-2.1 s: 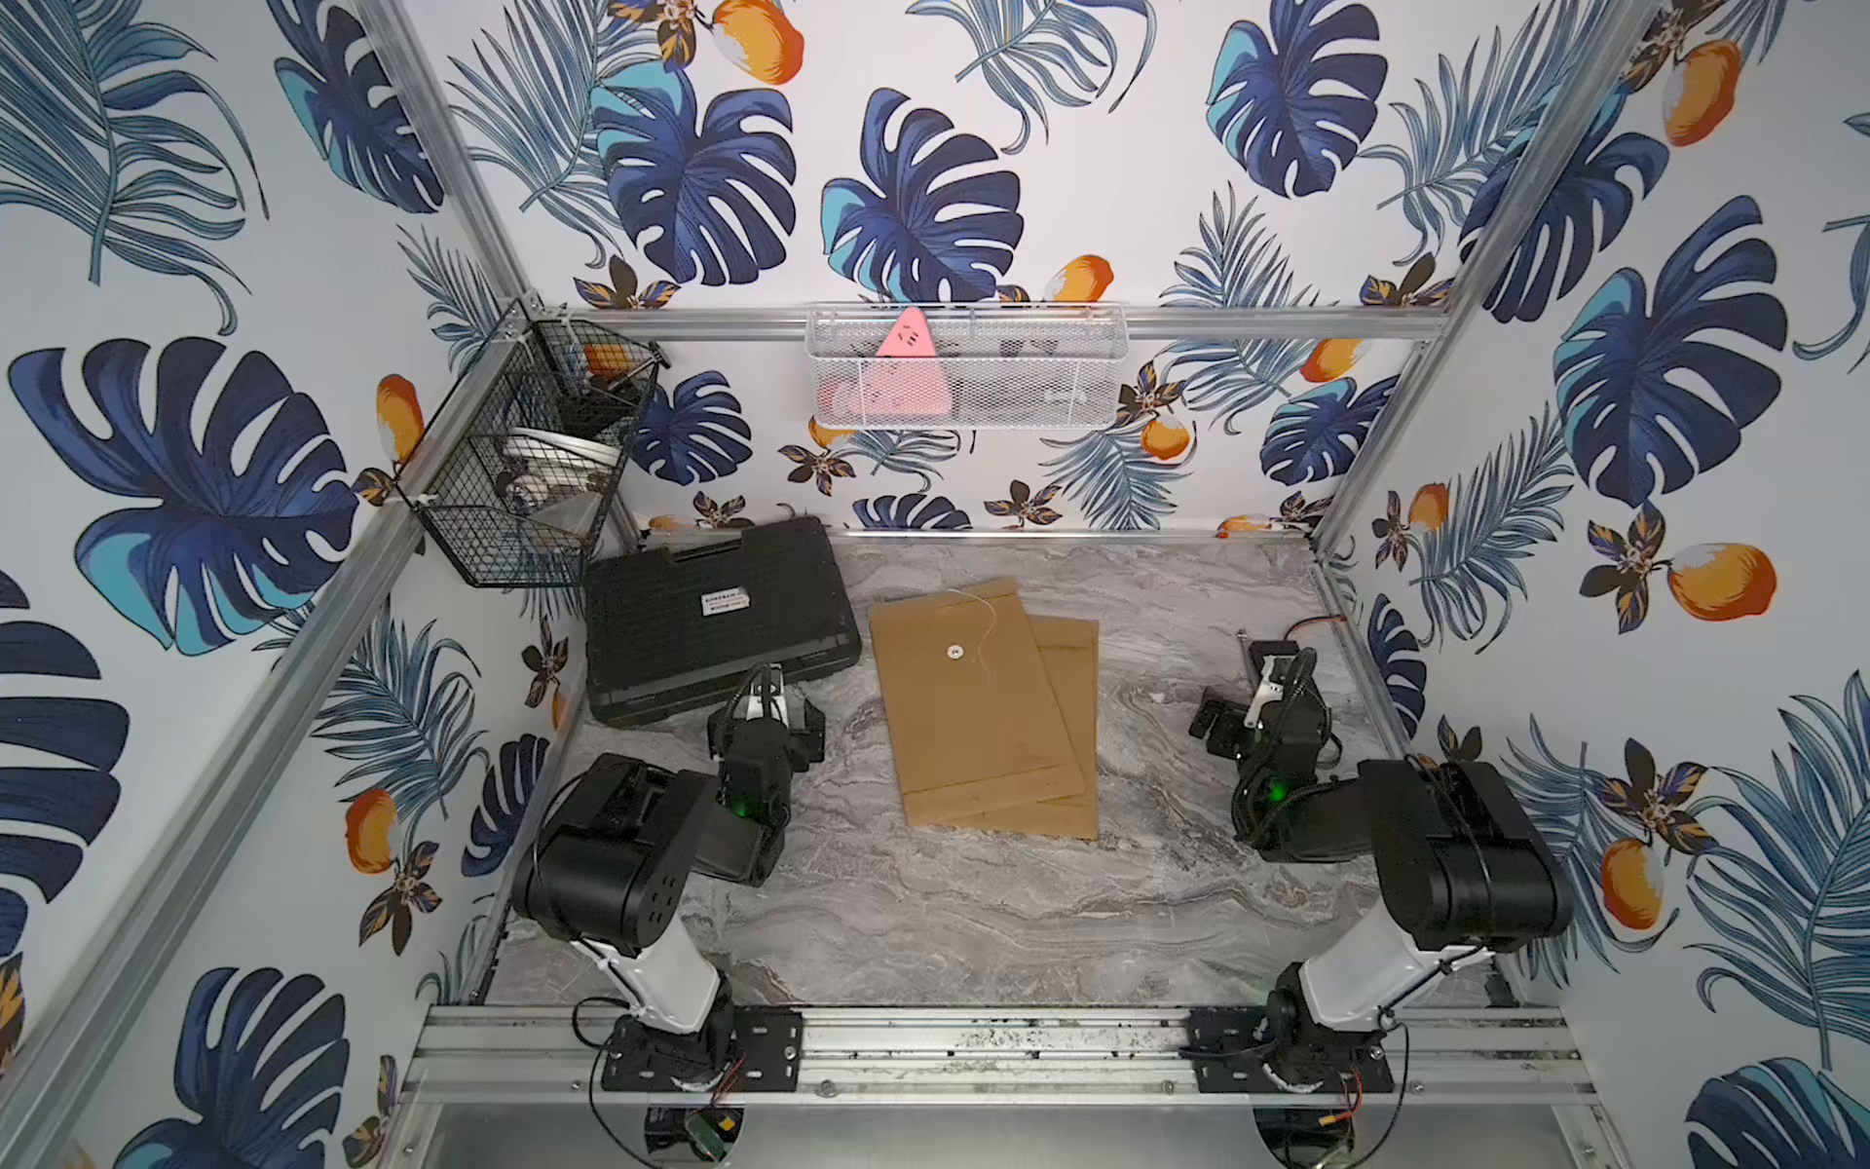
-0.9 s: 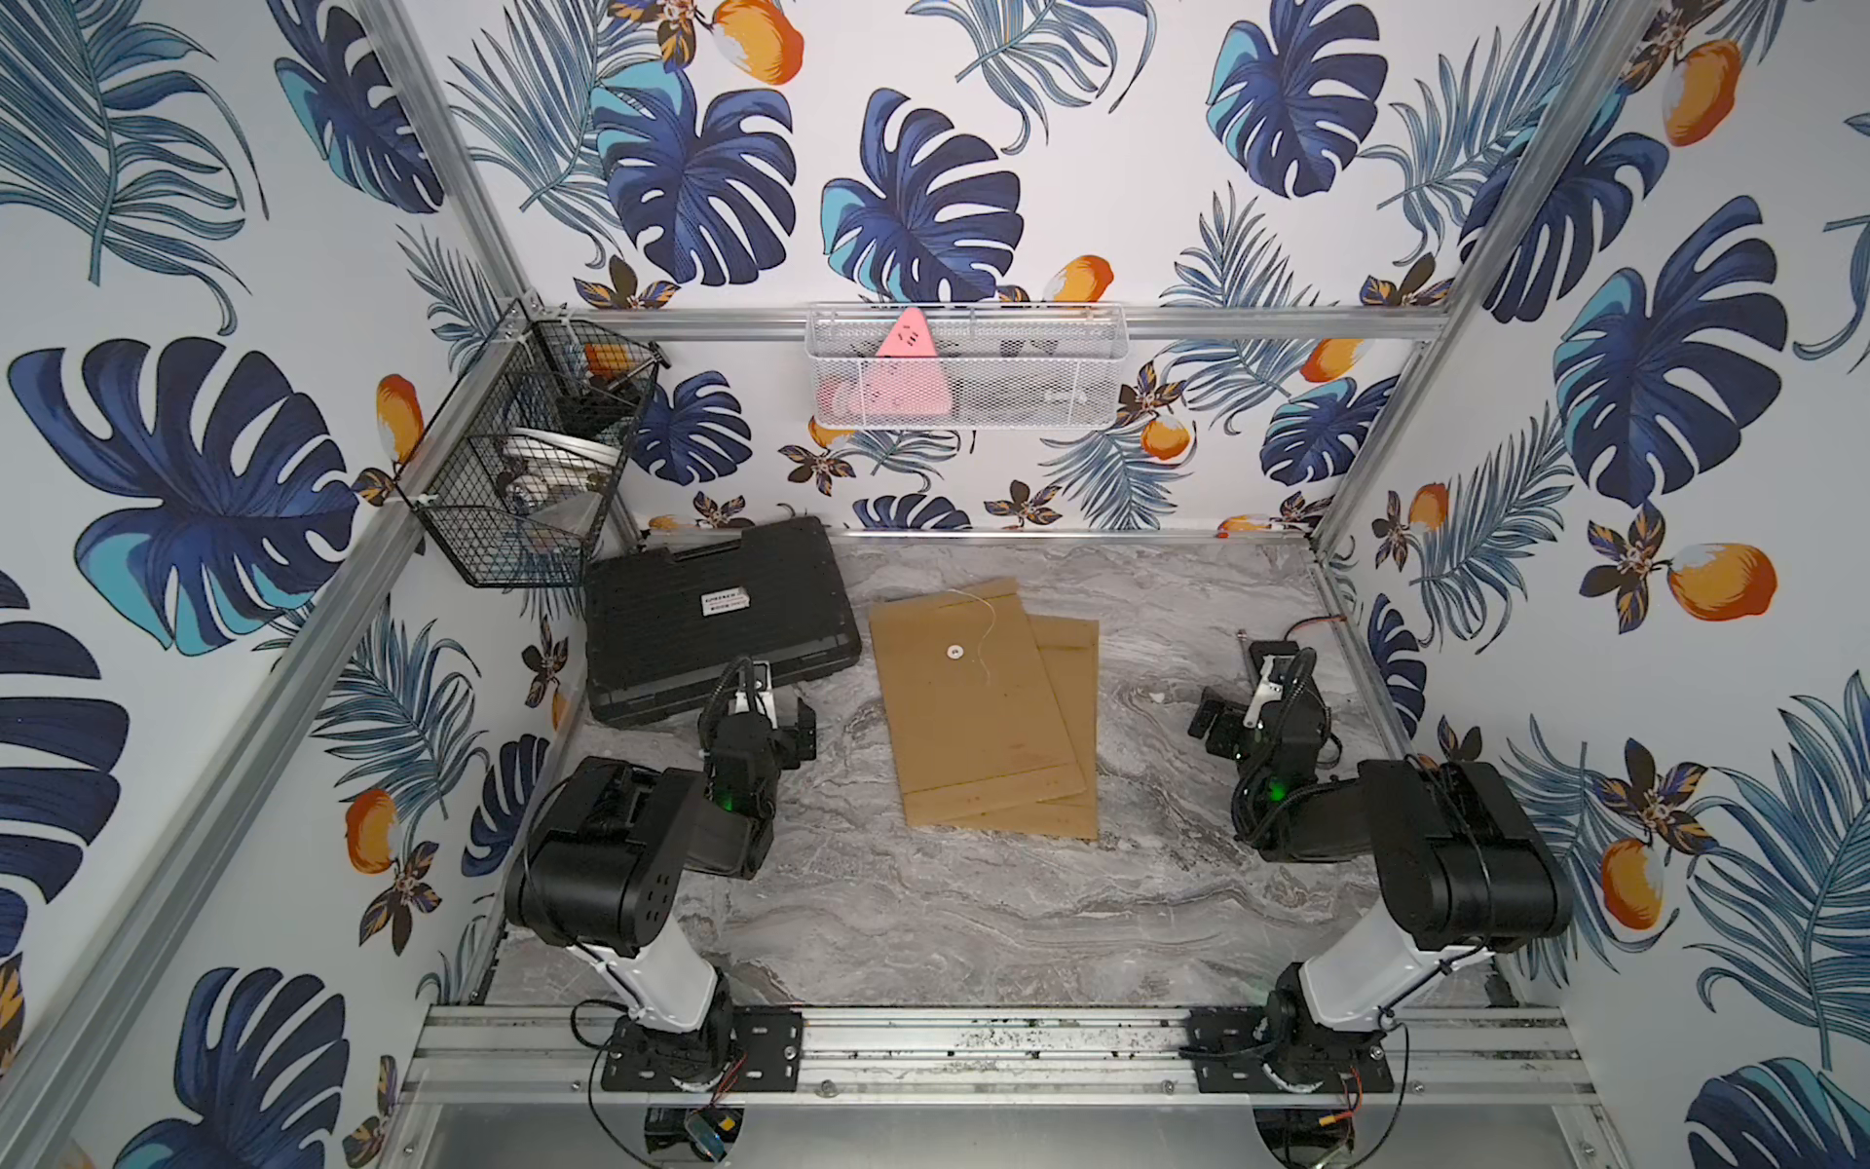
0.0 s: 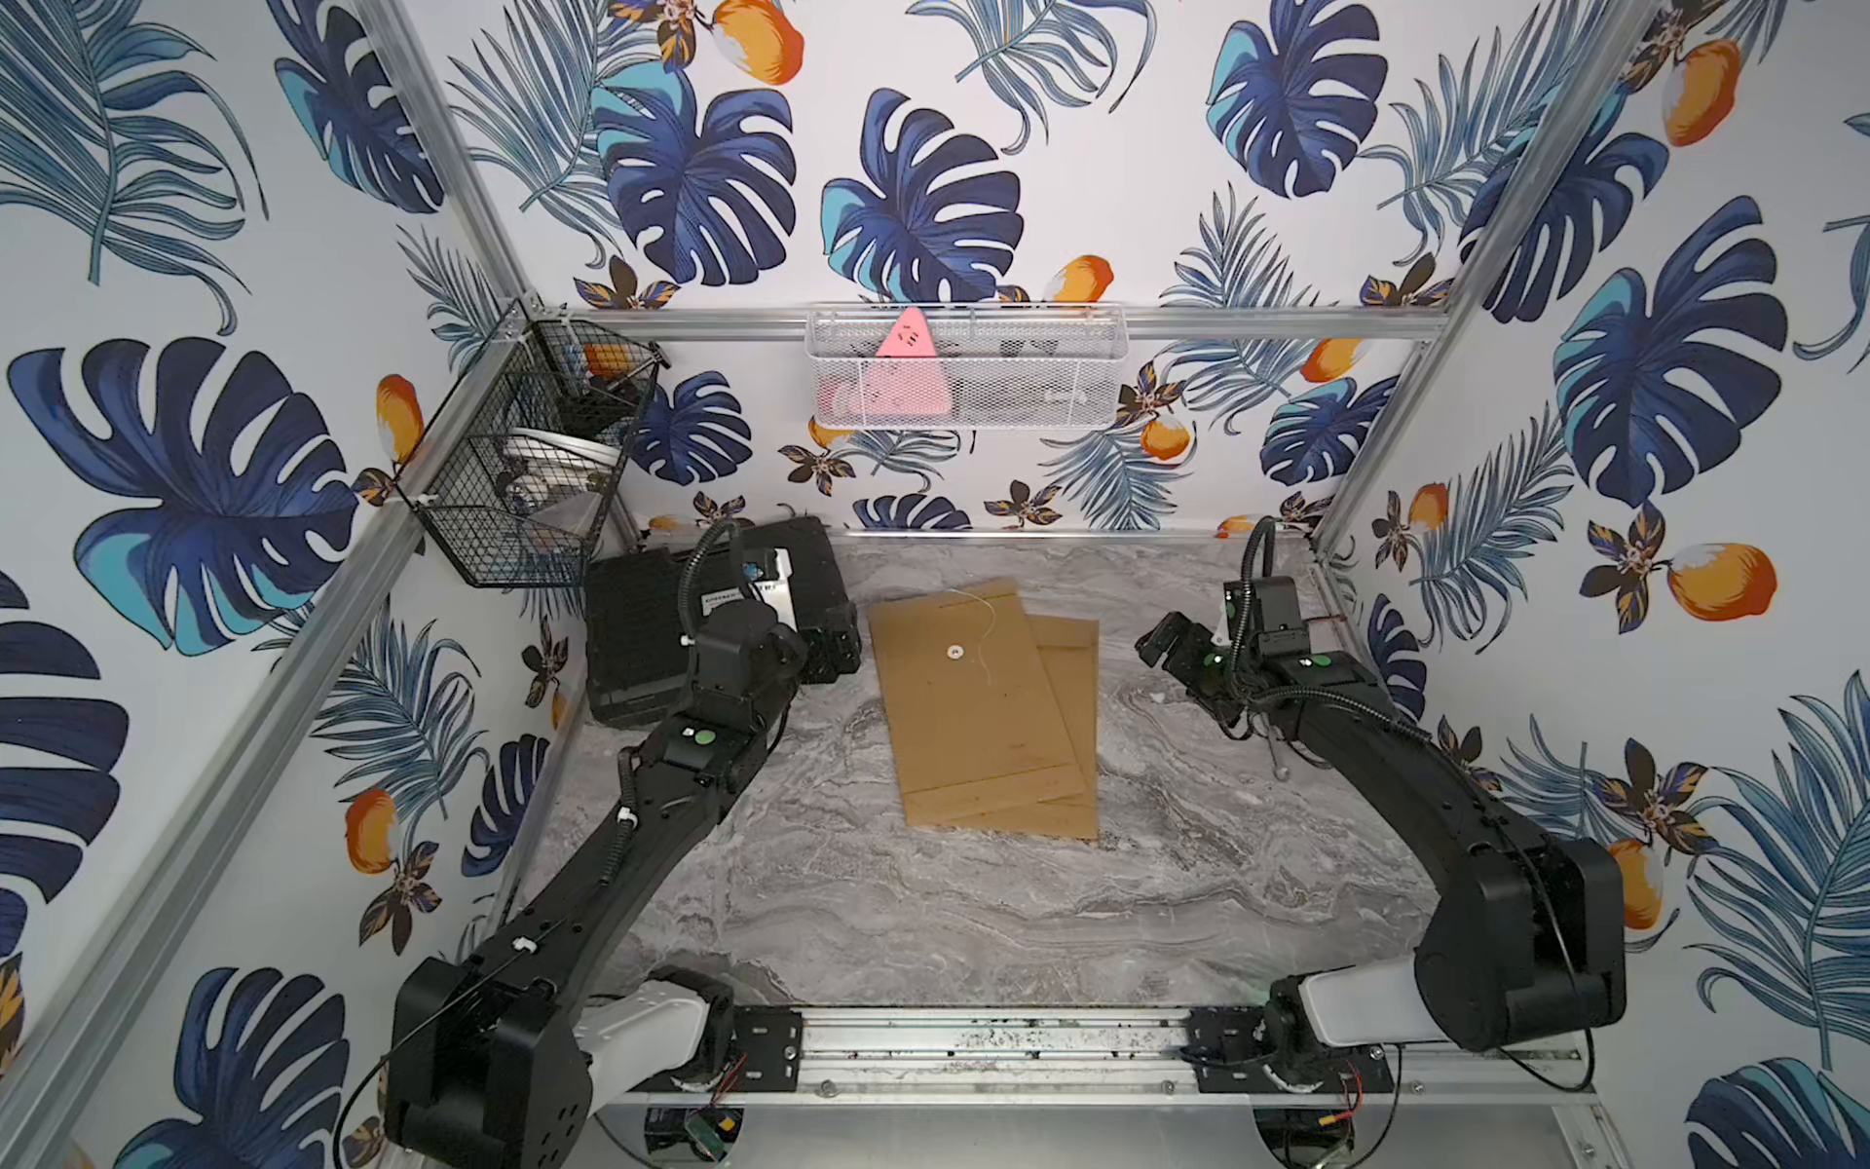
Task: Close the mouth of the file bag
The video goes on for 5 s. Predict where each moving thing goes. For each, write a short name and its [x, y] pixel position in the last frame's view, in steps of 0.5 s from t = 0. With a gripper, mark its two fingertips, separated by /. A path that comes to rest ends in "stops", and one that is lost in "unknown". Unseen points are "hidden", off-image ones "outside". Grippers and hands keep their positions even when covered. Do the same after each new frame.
brown paper file bag with white string: [973, 701] [973, 701] [973, 701] [972, 701] [972, 703] [976, 714] [982, 712] [1023, 694] [1073, 680] [1082, 666] [1061, 612]
brown paper file bag with white string: [1014, 725] [1014, 725] [1014, 725] [1010, 725] [997, 727] [997, 731] [1001, 731] [1027, 724] [1072, 715] [1107, 713] [1107, 713]
robot's left gripper: [784, 612]/[854, 608] [859, 653]/[917, 654] [870, 718]/[927, 711] [877, 736]/[931, 722] [897, 745]/[937, 734] [903, 754]/[938, 742] [885, 755]/[929, 736] [897, 757]/[947, 736] [993, 731]/[1045, 716] [933, 713]/[985, 687] [869, 678]/[916, 651]
robot's right gripper: [1138, 644]/[1190, 687] [1126, 688]/[1170, 726] [1053, 703]/[1093, 723] [1032, 692]/[1072, 711] [1022, 701]/[1055, 728] [1025, 708]/[1044, 731] [1041, 706]/[1042, 708] [1073, 727]/[1074, 728] [1155, 686]/[1157, 688] [1142, 669]/[1143, 670] [1120, 612]/[1121, 613]

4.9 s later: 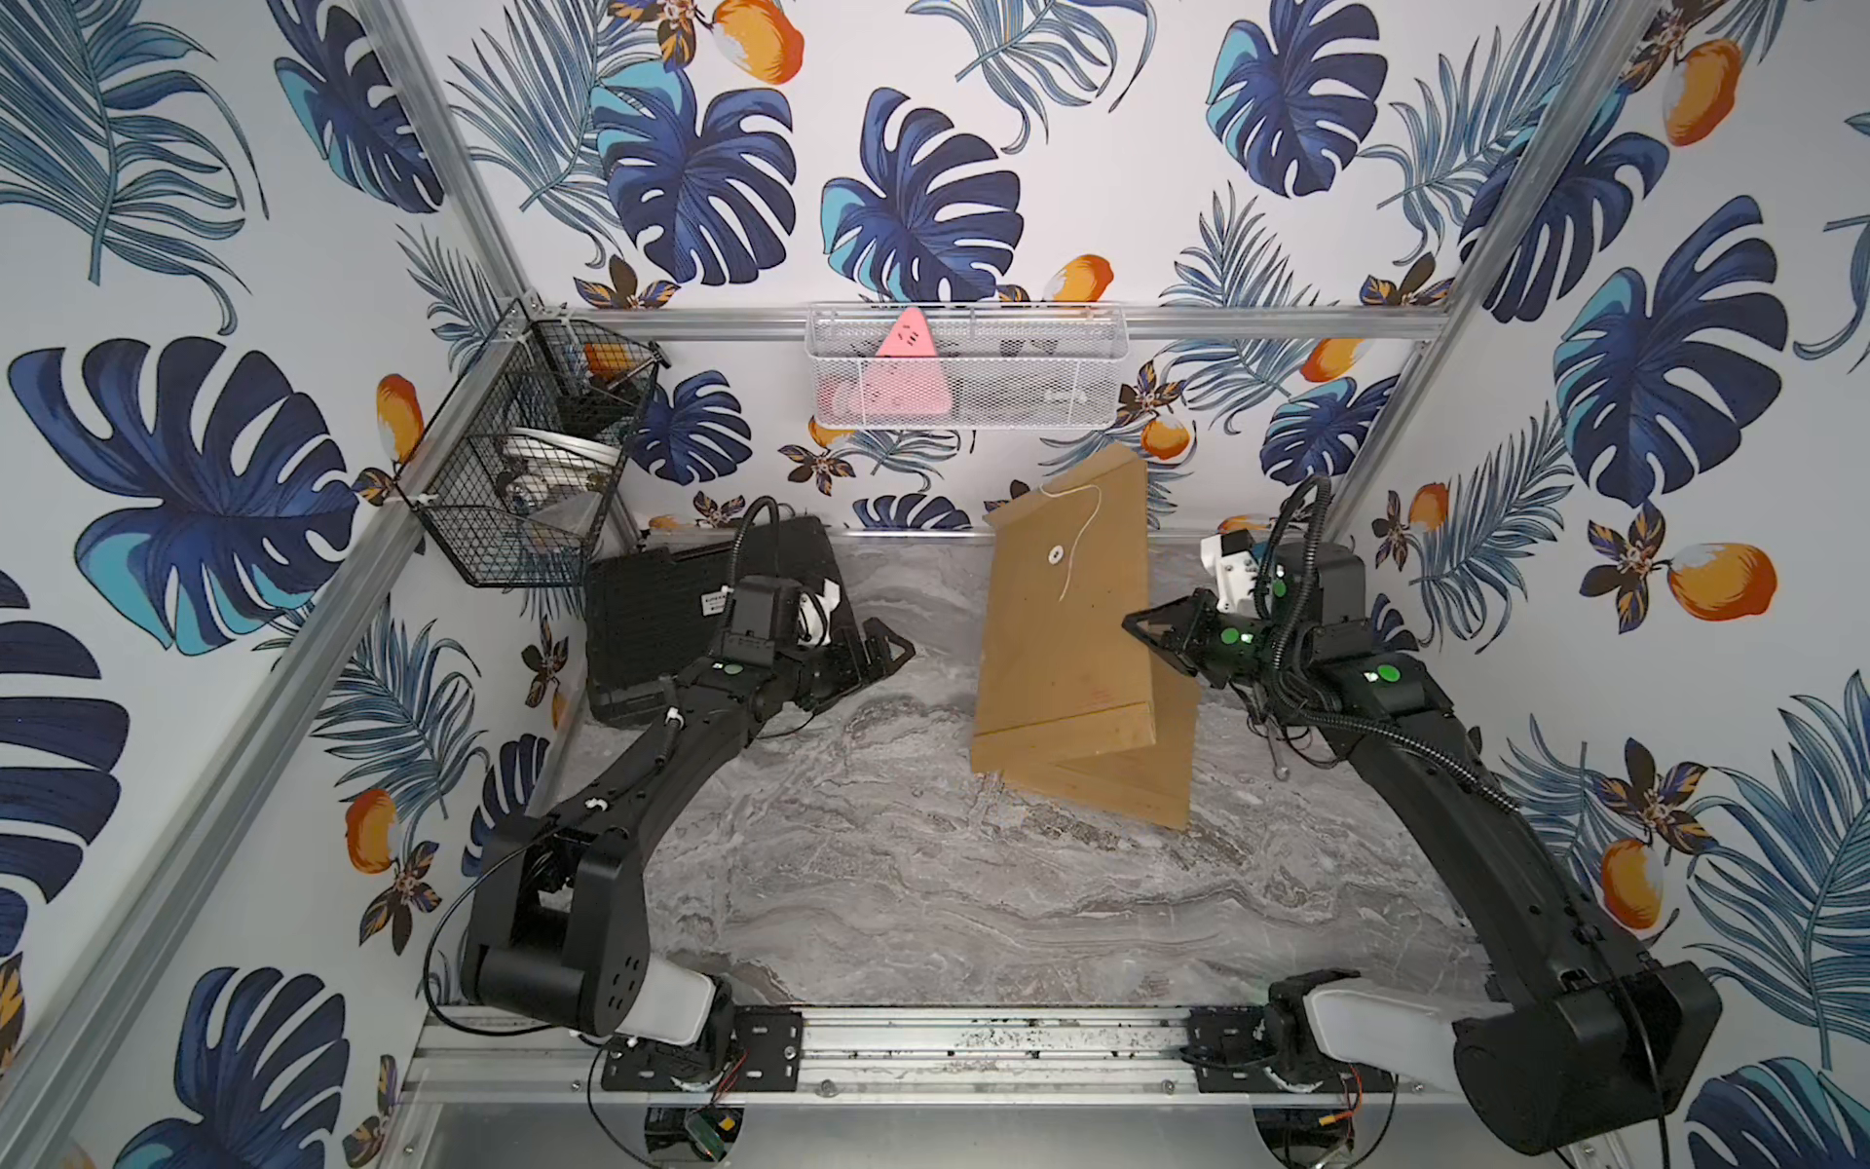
brown paper file bag with white string: [1063, 617] [1049, 594] [1034, 571] [1017, 581] [997, 608] [987, 611] [976, 603] [993, 619] [1006, 636] [996, 646] [958, 631]
robot's left gripper: [864, 678]/[914, 651] [895, 656]/[927, 627] [902, 648]/[927, 618] [915, 627]/[934, 599] [923, 578]/[931, 561] [914, 544]/[914, 543] [924, 556]/[924, 556] [949, 571]/[948, 572] [947, 572]/[946, 574] [942, 570]/[942, 571] [920, 585]/[922, 586]
robot's right gripper: [1125, 622]/[1126, 623] [1112, 603]/[1113, 604] [1106, 587]/[1107, 588] [1098, 588]/[1098, 589] [1089, 622]/[1089, 623] [1102, 613]/[1102, 639] [1163, 484]/[1165, 530] [1088, 512]/[1094, 537] [1094, 530]/[1094, 531] [1099, 527]/[1099, 533] [1139, 612]/[1157, 639]

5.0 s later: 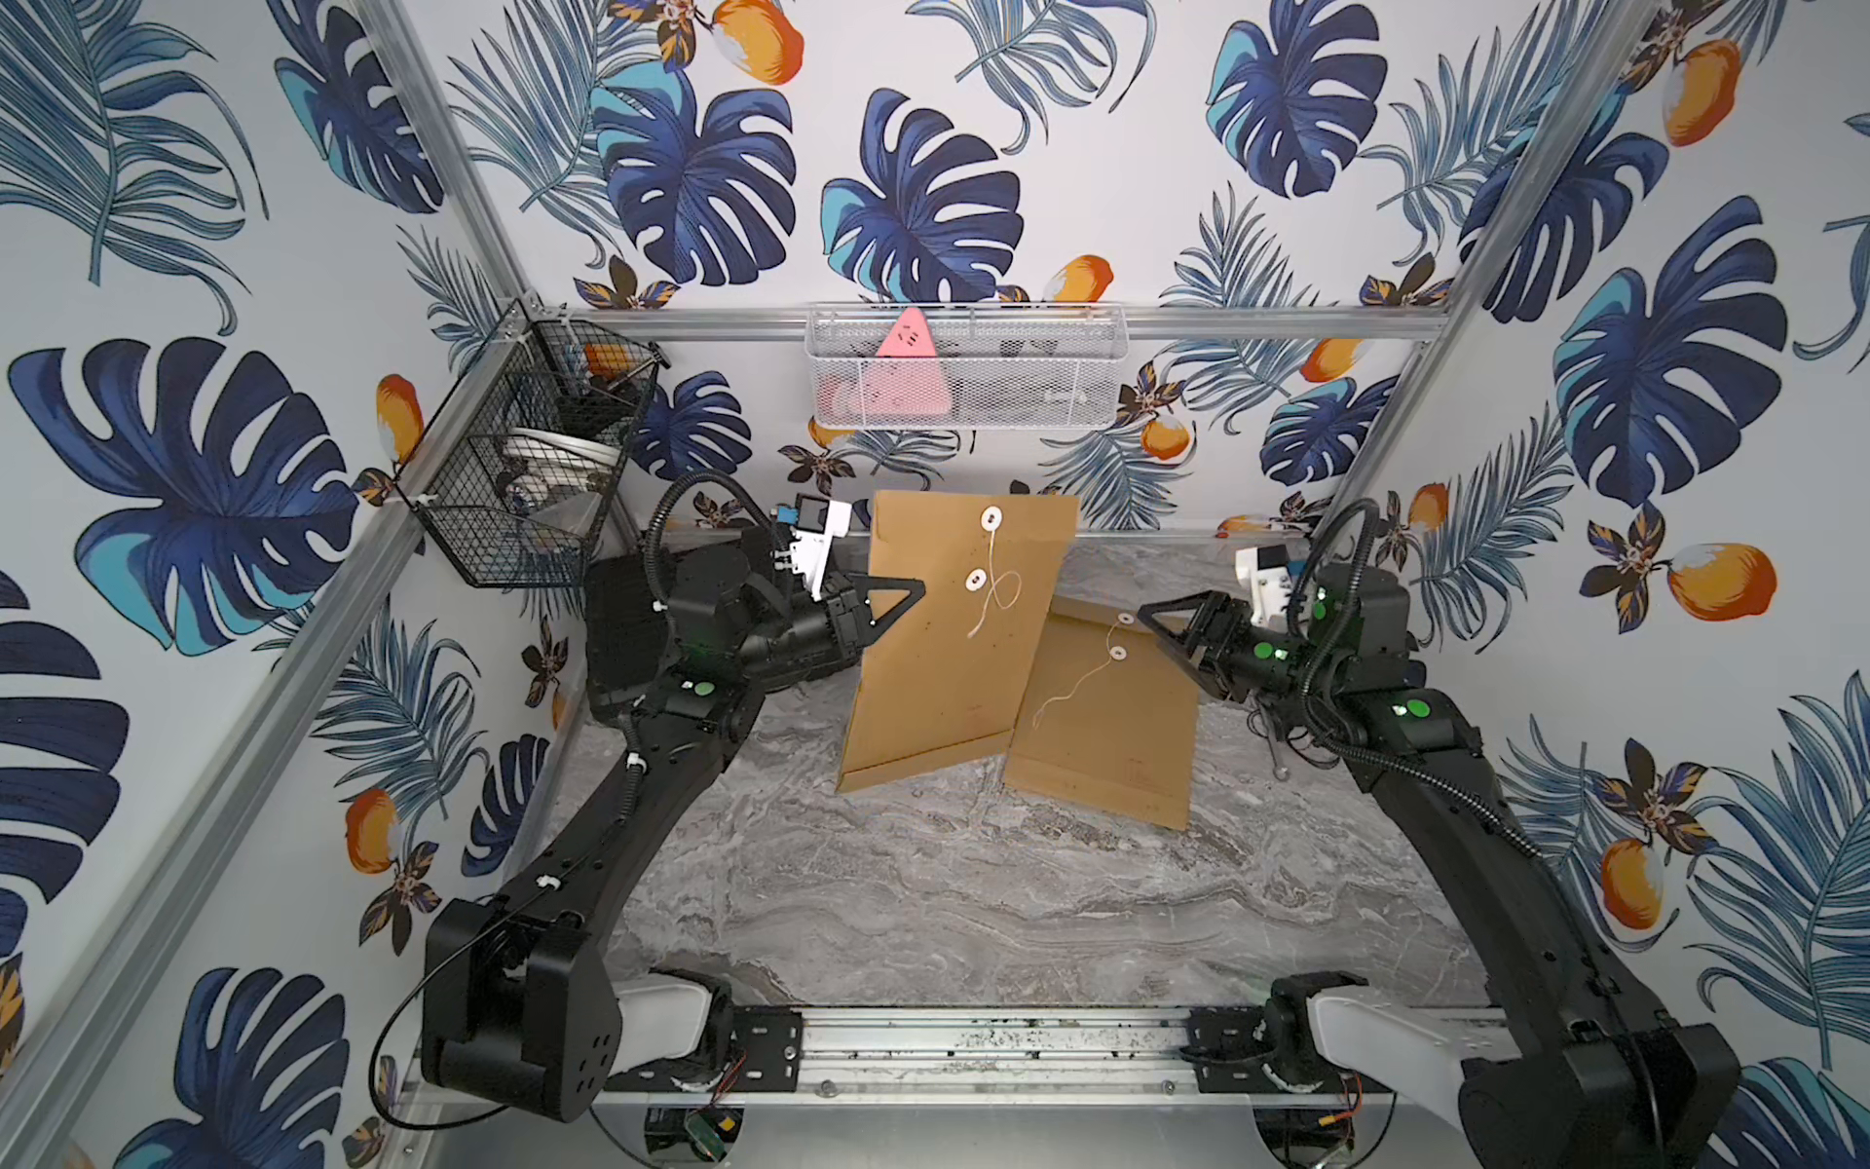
brown paper file bag with white string: [958, 631] [958, 643] [955, 652] [975, 654] [1002, 643] [999, 637] [1014, 620] [1011, 603] stops
robot's left gripper: [920, 585]/[922, 586] [924, 599]/[925, 600] [925, 607]/[926, 607] [938, 608]/[940, 608] [975, 605]/[976, 606] [979, 604]/[981, 605] [975, 573]/[977, 574] [975, 554]/[976, 556] stops
robot's right gripper: [1139, 612]/[1157, 639] [1075, 657]/[1100, 673] [1058, 659]/[1083, 672] [1035, 649]/[1052, 657] [1007, 634]/[1025, 642] [1030, 628]/[1030, 628] [1031, 686]/[1042, 686] [1063, 711]/[1087, 708] [1043, 652]/[1073, 650] [1044, 623]/[1056, 623] [1044, 640]/[1045, 640]

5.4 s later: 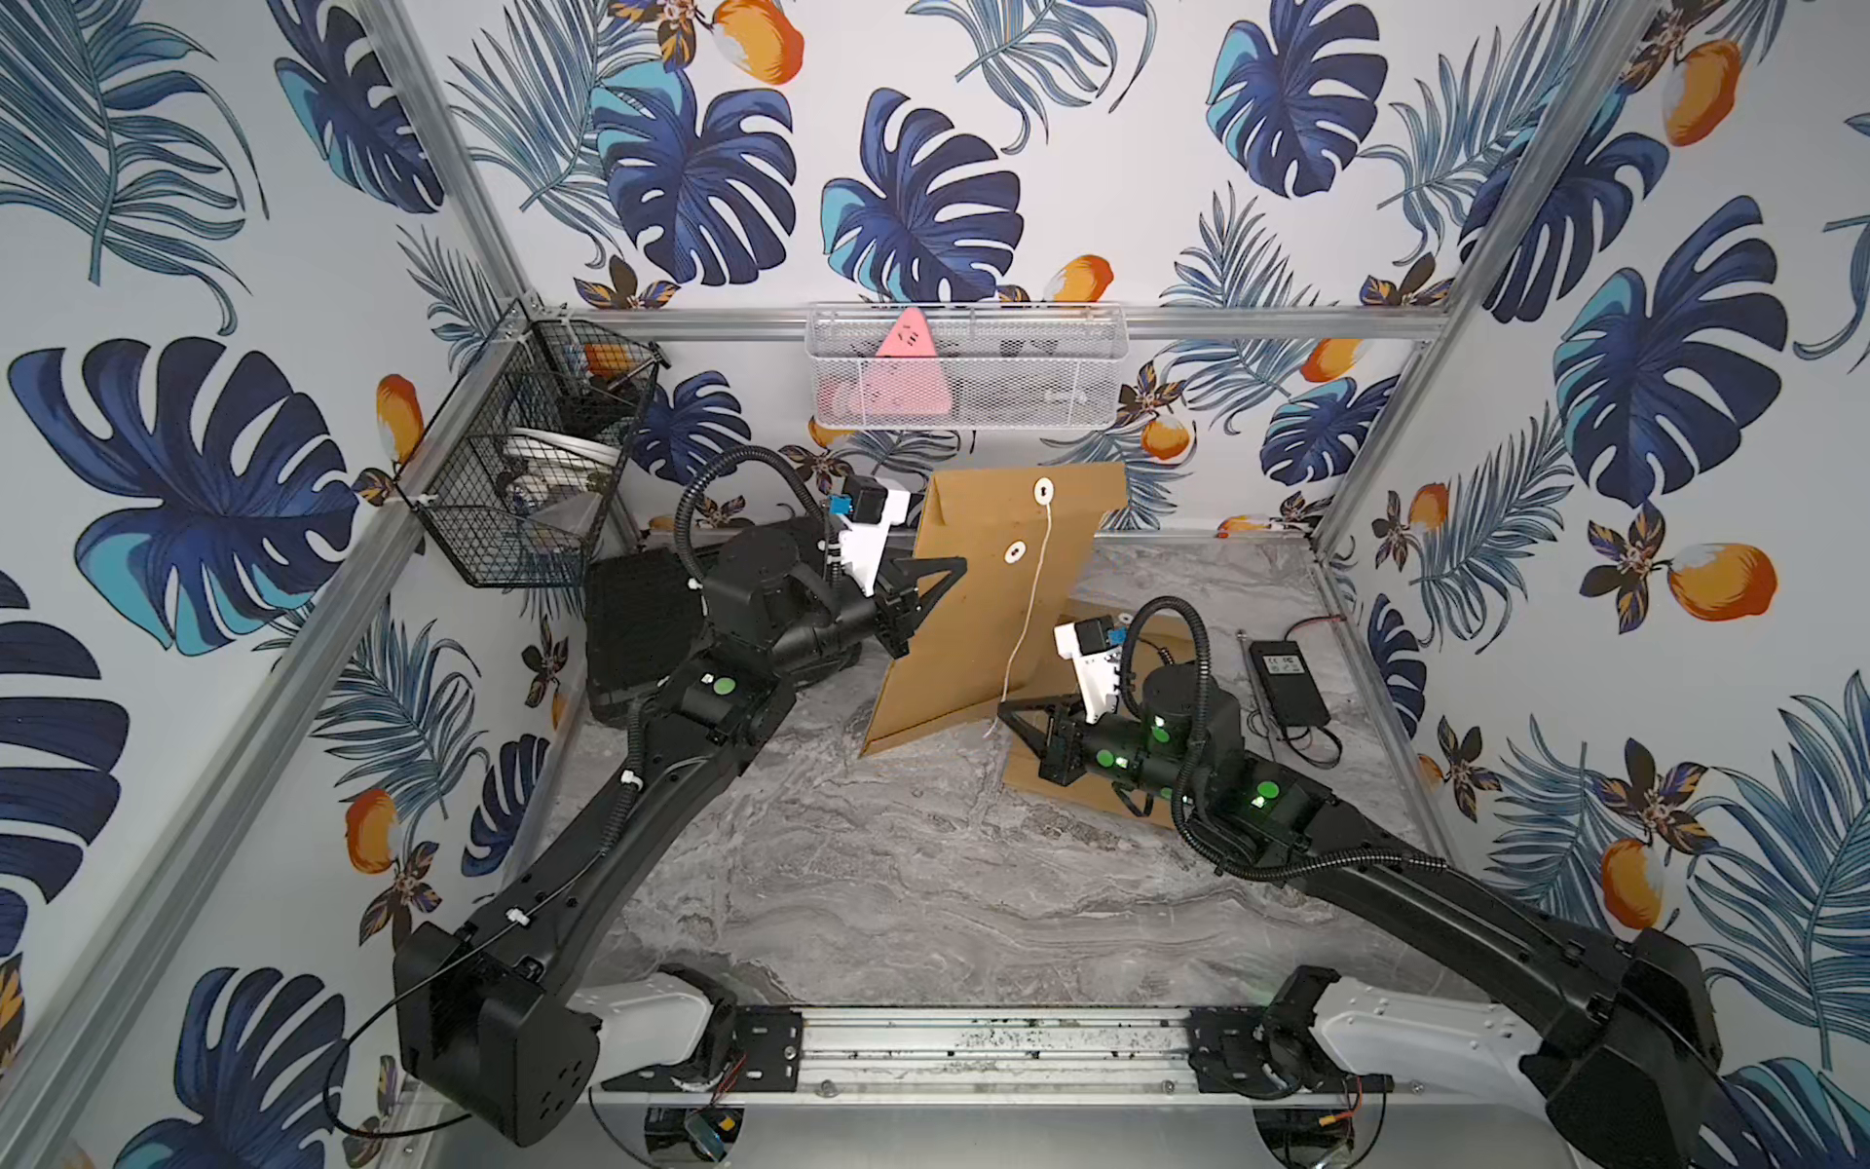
brown paper file bag with white string: [991, 599] [997, 603] [1002, 596] [1006, 580] [1011, 564] [1006, 564] [1005, 564] [995, 585] [998, 625] [1012, 655] [1011, 681]
robot's left gripper: [962, 562]/[965, 564] [964, 561]/[966, 563] [950, 543]/[952, 545] [962, 532]/[964, 534] [983, 539]/[985, 542] [975, 529]/[978, 531] [974, 528]/[977, 531] [972, 533]/[974, 536] [986, 577]/[989, 579] [1003, 603]/[1004, 605] [987, 625]/[989, 626]
robot's right gripper: [999, 710]/[1000, 709] [940, 744]/[940, 743] [979, 740]/[999, 728] [1008, 666]/[1041, 660] [1004, 617]/[1025, 615] [1021, 636]/[1044, 632] [1018, 641]/[1031, 639] [1017, 645]/[1019, 644] [947, 721]/[948, 720] stops

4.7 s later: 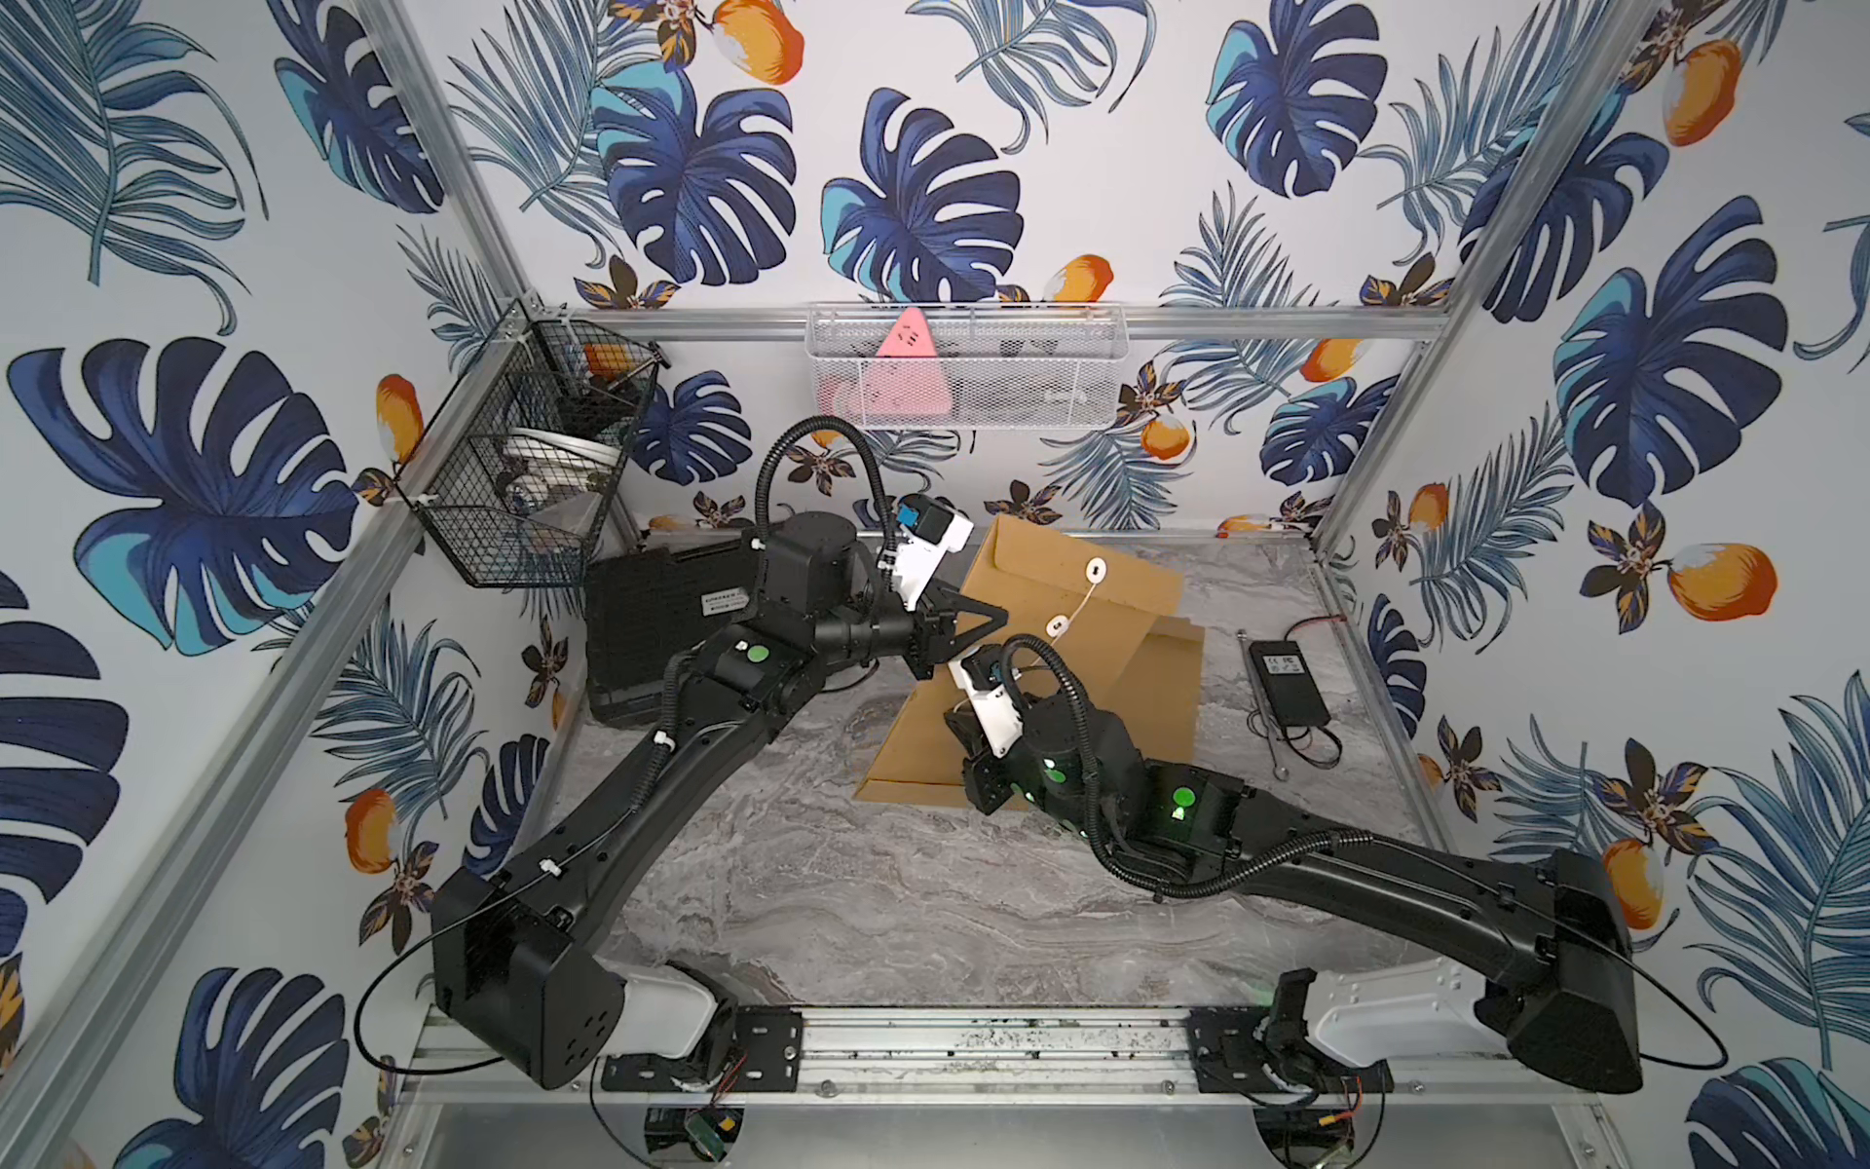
robot's left gripper: [1003, 614]/[1004, 616] [973, 614]/[975, 614] [967, 619]/[969, 619] [963, 623]/[964, 623] [964, 625]/[966, 625] [968, 619]/[969, 619] [969, 618]/[971, 618] [974, 618]/[976, 618] [978, 618]/[979, 618] [960, 630]/[962, 629] [957, 647]/[959, 646]
robot's right gripper: [948, 717]/[949, 716] [975, 708]/[976, 708] [967, 728]/[968, 728] [945, 727]/[946, 727] [927, 739]/[928, 738] [954, 741]/[954, 741] [978, 733]/[979, 733] [1003, 720]/[1003, 720] [1023, 723]/[1023, 723] [997, 724]/[997, 724] [972, 695]/[973, 695]

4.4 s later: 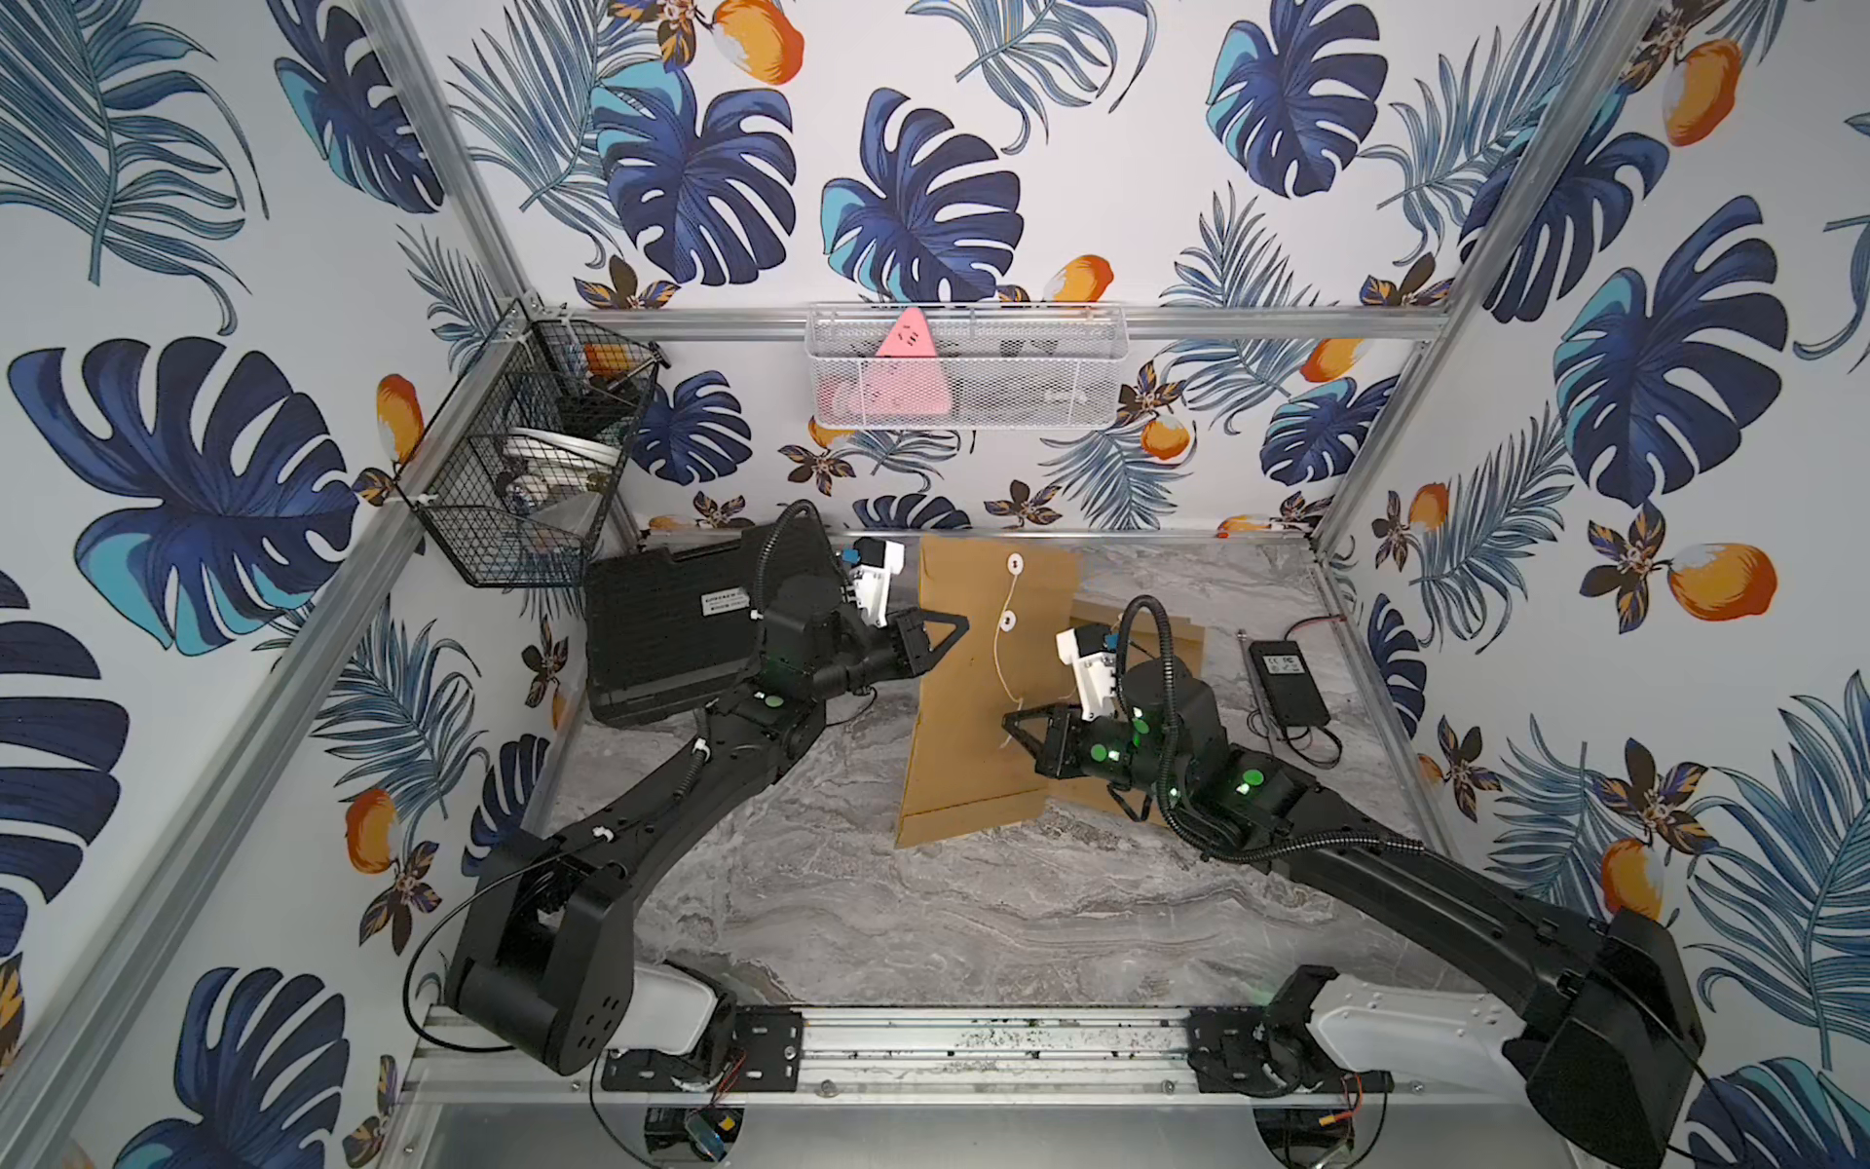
brown paper file bag with white string: [988, 681] [990, 687] [993, 693] [996, 698] [993, 712] [989, 725] stops
robot's left gripper: [965, 623]/[967, 623] [954, 651]/[956, 650] [966, 633]/[967, 632] [972, 630]/[973, 630] [982, 624]/[983, 623] [968, 633]/[969, 632] [953, 668]/[954, 666] stops
robot's right gripper: [1005, 721]/[1006, 721] [975, 694]/[976, 693] [959, 749]/[960, 749] [955, 780]/[956, 780] [989, 762]/[990, 762] [1021, 696]/[1022, 696] [1000, 627]/[1001, 627] [922, 661]/[923, 661] [938, 675]/[938, 675] [993, 709]/[993, 709] [1014, 688]/[1014, 689]

